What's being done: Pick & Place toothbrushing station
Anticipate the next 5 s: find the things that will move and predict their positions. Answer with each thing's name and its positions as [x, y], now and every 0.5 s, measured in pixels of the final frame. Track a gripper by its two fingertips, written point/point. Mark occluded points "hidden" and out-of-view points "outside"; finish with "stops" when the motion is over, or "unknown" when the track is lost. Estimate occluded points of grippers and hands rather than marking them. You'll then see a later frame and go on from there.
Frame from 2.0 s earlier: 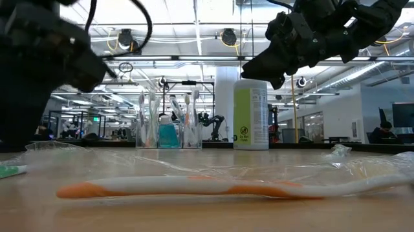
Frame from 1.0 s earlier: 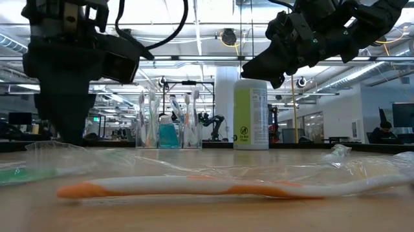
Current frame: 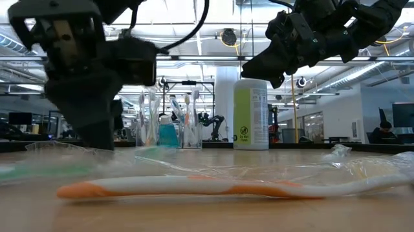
wrapped green and white toothbrush: [67, 167] [94, 142] [154, 103] [156, 99] [154, 106] [152, 116] stops
robot's left gripper: [110, 160]/[110, 160] [141, 123]/[141, 123] [158, 82]/[158, 83] [162, 64]/[162, 64] [150, 76]/[150, 76] [153, 105]/[154, 105] [145, 106]/[149, 108] [155, 83]/[161, 82] [171, 89]/[175, 86] [175, 94]/[179, 90] [180, 89]/[183, 85]
robot's right gripper: [247, 68]/[246, 74] [247, 68]/[246, 74] [247, 68]/[246, 73] [247, 68]/[246, 73] [247, 68]/[246, 73] [247, 68]/[246, 73] [247, 68]/[246, 73] [247, 68]/[246, 73] [256, 84]/[255, 88] [344, 27]/[328, 37] outside

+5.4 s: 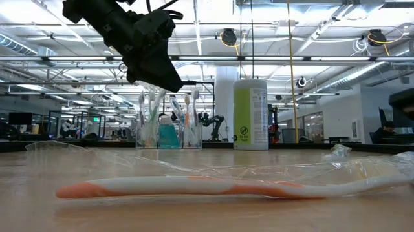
small blue mouthwash bottle: hidden hidden [387, 55] [329, 81] [270, 106] [223, 125] [219, 125] [215, 122] [215, 113] [213, 77] [216, 30]
robot's left gripper: [180, 89]/[183, 85] [180, 89]/[183, 85] [194, 72]/[198, 66] [210, 39]/[209, 28] [215, 88]/[217, 73] [226, 119]/[232, 105] [236, 120]/[241, 111] [236, 121]/[240, 114] [237, 118]/[240, 114] [231, 80]/[233, 75] [230, 10]/[232, 5]
robot's right gripper: outside outside [392, 79]/[374, 74] [295, 96]/[285, 85] [244, 113]/[236, 104] [243, 113]/[235, 104] [240, 110]/[232, 101] [240, 108]/[232, 97] [248, 97]/[240, 86] [266, 67]/[262, 59] [266, 27]/[264, 30]

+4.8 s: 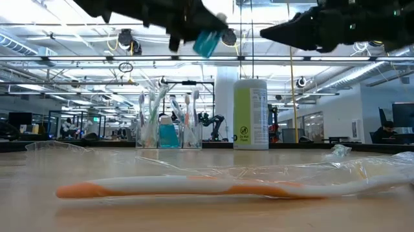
small blue mouthwash bottle: [210, 37] [226, 19] [226, 15] [226, 15] [225, 40] [226, 70] [226, 77] [222, 79] [218, 81] [184, 93] [180, 109]
robot's left gripper: [224, 33]/[227, 28] [239, 5]/outside [240, 3]/outside [240, 3]/outside [231, 16]/[237, 2] [223, 48]/[227, 43] [224, 72]/[229, 67] [226, 70]/[229, 67] [218, 73]/[222, 70] [178, 87]/[184, 88] [179, 102]/[185, 101]
robot's right gripper: [263, 35]/[262, 34] [249, 34]/[246, 38] [228, 21]/[225, 28] [227, 23]/[225, 28] [227, 49]/[225, 53] [231, 80]/[229, 83] [232, 89]/[231, 90] [232, 90]/[231, 91] [236, 101]/[235, 101] [238, 106]/[238, 106] [237, 105]/[238, 106]

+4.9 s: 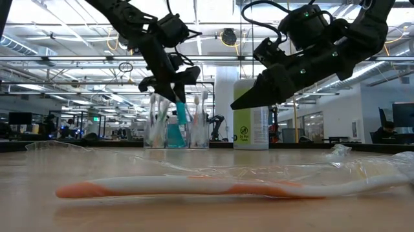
small blue mouthwash bottle: [180, 108] [177, 115] [175, 118] [177, 122] [178, 131] stops
robot's left gripper: [179, 102]/[185, 101] [176, 110]/[183, 108] [175, 112]/[181, 110] [174, 113]/[180, 111] [175, 112]/[181, 112] [185, 107]/[192, 105] [211, 88]/[214, 82] [205, 59]/[204, 51] [201, 54]/[201, 46] [203, 55]/[204, 48] [205, 56]/[206, 49]
robot's right gripper: [237, 105]/[238, 106] [237, 105]/[238, 105] [237, 105]/[238, 105] [237, 105]/[238, 105] [237, 104]/[238, 105] [237, 104]/[237, 105] [239, 108]/[239, 108] [245, 104]/[241, 104] [312, 103]/[303, 107] [347, 124]/[344, 125] [344, 148]/[336, 144]

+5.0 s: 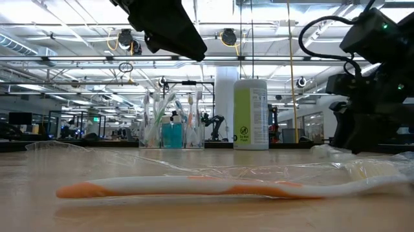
wrapped green and white toothbrush: [334, 154] [332, 154] [334, 154] [335, 154] [336, 154] [335, 152] [320, 148] [281, 53] [284, 51] [275, 68] [277, 72]
robot's left gripper: [205, 56]/[206, 49] [205, 55]/[207, 48] [205, 55]/[207, 48] [206, 54]/[208, 47] [209, 59]/[212, 52] [209, 60]/[212, 53] [209, 60]/[212, 53] [219, 56]/[221, 51] [235, 46]/[238, 44] [243, 36]/[243, 36] [246, 33]/[247, 31]
robot's right gripper: [344, 148]/[336, 144] [321, 135]/[317, 134] [310, 125]/[308, 127] [330, 142]/[334, 148] [313, 129]/[318, 135] [314, 152]/[318, 155] [315, 153]/[315, 153] [260, 38]/[260, 38] [256, 19]/[256, 19] [258, 51]/[258, 51] [257, 50]/[257, 50]

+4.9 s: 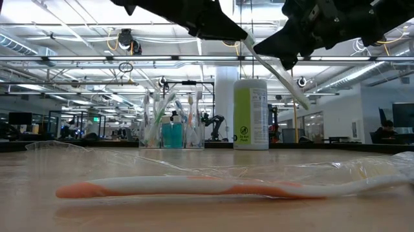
wrapped green and white toothbrush: [277, 72] [279, 72] [253, 83] [221, 90] [195, 92] [193, 98] [194, 105] [195, 113] [195, 117] stops
robot's left gripper: [244, 36]/[246, 34] [246, 34]/[246, 33] [236, 53]/[236, 53] [207, 51]/[207, 51] [183, 66]/[183, 66] [180, 62]/[180, 62] [179, 70]/[179, 70] [193, 84]/[195, 84] [193, 86]/[198, 85] [205, 53]/[210, 47] [213, 31]/[215, 19]
robot's right gripper: [258, 50]/[258, 50] [258, 51]/[258, 51] [259, 60]/[259, 63] [259, 63]/[259, 66] stops

